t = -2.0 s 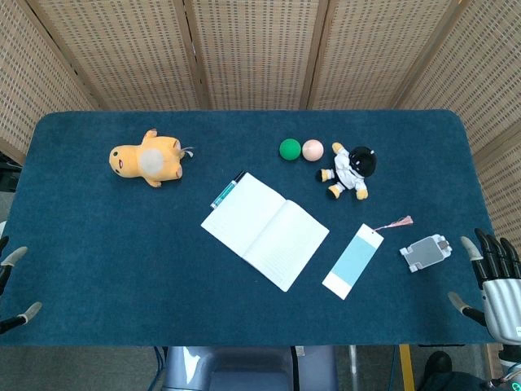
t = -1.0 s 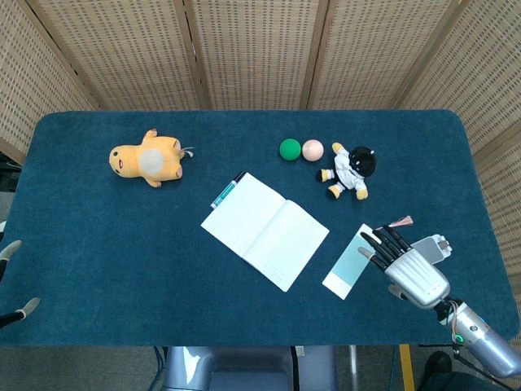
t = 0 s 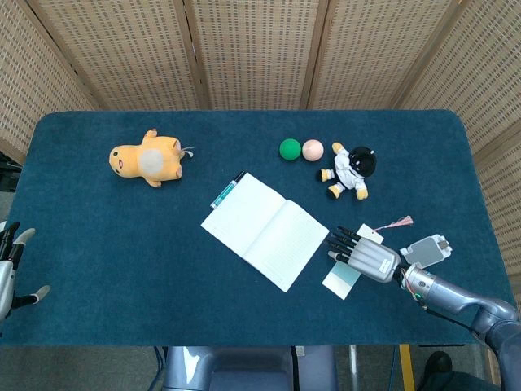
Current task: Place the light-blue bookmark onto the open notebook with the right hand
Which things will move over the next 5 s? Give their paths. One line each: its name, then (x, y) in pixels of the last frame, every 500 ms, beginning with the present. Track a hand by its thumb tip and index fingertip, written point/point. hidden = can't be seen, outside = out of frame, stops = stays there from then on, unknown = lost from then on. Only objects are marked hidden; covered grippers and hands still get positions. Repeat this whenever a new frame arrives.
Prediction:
light-blue bookmark with pink tassel: (353, 261) (353, 261) (353, 261) (356, 262) (354, 261) (343, 251) (312, 225) (262, 201) (240, 211) (243, 209) (252, 212)
left robot hand: (49, 287)/(33, 230) (50, 286)/(35, 229) (50, 286)/(36, 229) (50, 287)/(36, 229) (50, 287)/(37, 229) (50, 286)/(36, 228) (49, 285)/(35, 227) (46, 283)/(29, 225) (42, 279)/(24, 222) (43, 278)/(27, 220) (44, 279)/(29, 221)
right robot hand: (352, 264)/(329, 253) (350, 263)/(333, 255) (348, 263)/(334, 258) (348, 263)/(335, 260) (346, 262)/(334, 259) (336, 252)/(325, 249) (306, 228)/(294, 223) (247, 209)/(236, 204) (225, 218)/(212, 215) (228, 216)/(216, 212) (237, 218)/(225, 214)

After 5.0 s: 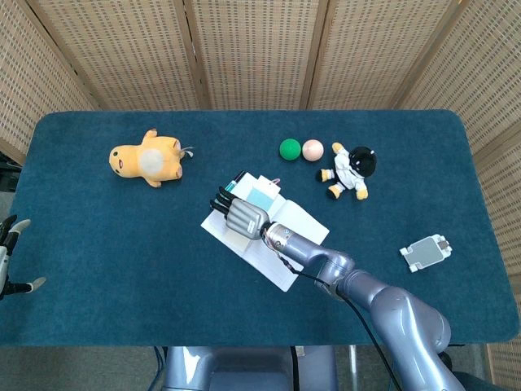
light-blue bookmark with pink tassel: (252, 212) (250, 213) (250, 213) (250, 213) (250, 214) (253, 217) (258, 219) stops
right robot hand: (237, 218)/(225, 214) (234, 219)/(219, 214) (242, 221)/(220, 208) (260, 219)/(242, 206) (263, 221)/(249, 210) (263, 225)/(251, 214) (270, 227)/(258, 215) (271, 229)/(260, 217) (268, 230)/(257, 219) (268, 230)/(257, 219) (264, 232)/(252, 218)

